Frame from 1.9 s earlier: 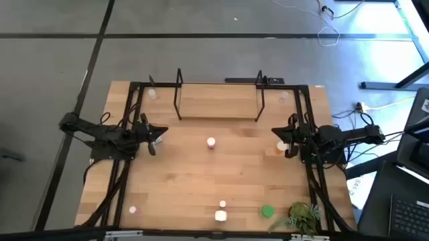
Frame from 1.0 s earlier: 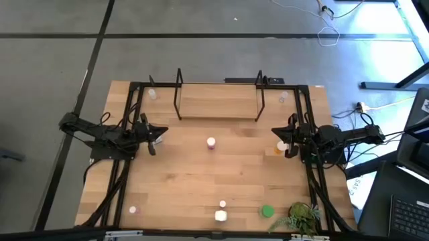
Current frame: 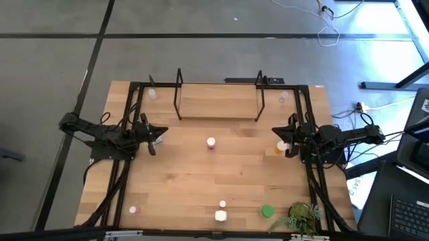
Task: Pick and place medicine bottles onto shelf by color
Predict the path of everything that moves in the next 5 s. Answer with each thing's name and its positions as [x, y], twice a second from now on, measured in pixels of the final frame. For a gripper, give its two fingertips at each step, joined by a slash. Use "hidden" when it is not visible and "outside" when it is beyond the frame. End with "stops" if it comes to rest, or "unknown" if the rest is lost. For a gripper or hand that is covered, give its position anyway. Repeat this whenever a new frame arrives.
robot's left gripper: [168, 128]/[168, 128] [168, 127]/[168, 127] [156, 112]/[156, 112] [163, 112]/[163, 112] [163, 121]/[163, 121] [163, 121]/[163, 121] [165, 123]/[165, 123] [169, 120]/[169, 120] [174, 122]/[174, 122] [176, 127]/[176, 127] [175, 127]/[175, 127]
robot's right gripper: [272, 129]/[272, 128] [279, 119]/[279, 118] [274, 111]/[274, 110] [277, 121]/[277, 121] [277, 140]/[278, 138] [272, 141]/[278, 134] [279, 139]/[288, 133] [281, 144]/[289, 137] stops

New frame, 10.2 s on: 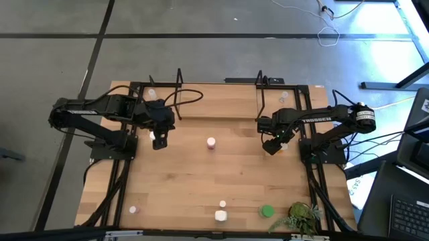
robot's right gripper: [278, 148]/[284, 142] [273, 147]/[279, 141] [269, 144]/[275, 137] [261, 139]/[266, 133] [250, 128]/[254, 119] [244, 104]/[248, 96] [243, 91]/[247, 84] stops

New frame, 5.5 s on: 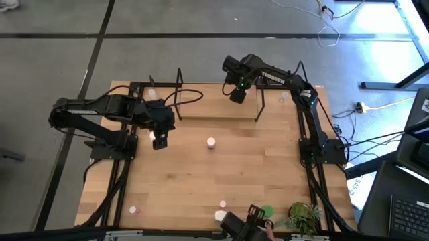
robot's left gripper: [175, 128]/[175, 128] [175, 128]/[175, 128] [175, 128]/[175, 128] [175, 128]/[175, 128] [175, 128]/[175, 128] [175, 128]/[175, 128] [168, 129]/[168, 129] [162, 129]/[162, 129] [158, 131]/[158, 131] [156, 134]/[156, 134] [156, 136]/[156, 136]
robot's right gripper: [240, 95]/[244, 88] [243, 97]/[246, 90] [243, 97]/[246, 89] [244, 97]/[247, 88] [243, 96]/[247, 87] [239, 90]/[243, 80] [233, 95]/[236, 85] [234, 114]/[231, 103] [244, 132]/[236, 120] [237, 139]/[231, 126] [230, 148]/[227, 137]

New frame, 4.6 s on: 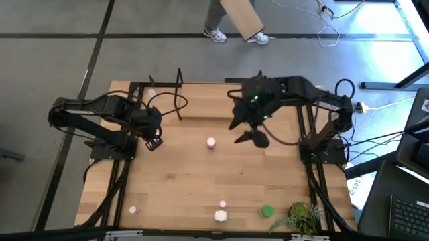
purple bottle with white cap: [211, 143] [211, 143] [211, 143] [211, 143] [211, 143] [211, 143] [211, 143] [212, 143] [215, 138] [219, 129] [225, 101]
robot's right gripper: [234, 142]/[229, 129] [229, 147]/[227, 135] [219, 144]/[216, 132] [216, 142]/[214, 131] [213, 145]/[212, 135] [213, 146]/[212, 136] [212, 147]/[210, 137] [211, 145]/[210, 138] [210, 144]/[210, 137] [219, 132]/[219, 125] [224, 103]/[225, 96]

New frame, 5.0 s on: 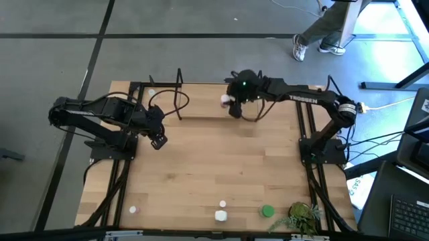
purple bottle with white cap: [225, 101] [227, 94] [229, 93] [231, 92] stops
robot's right gripper: [224, 103]/[225, 96] [226, 96]/[229, 89] [227, 92]/[231, 87] [229, 92]/[233, 87] [230, 93]/[234, 87] [230, 93]/[234, 87] [229, 93]/[235, 87] [229, 93]/[235, 86] [230, 91]/[235, 84] [227, 92]/[231, 83] [228, 123]/[226, 112]

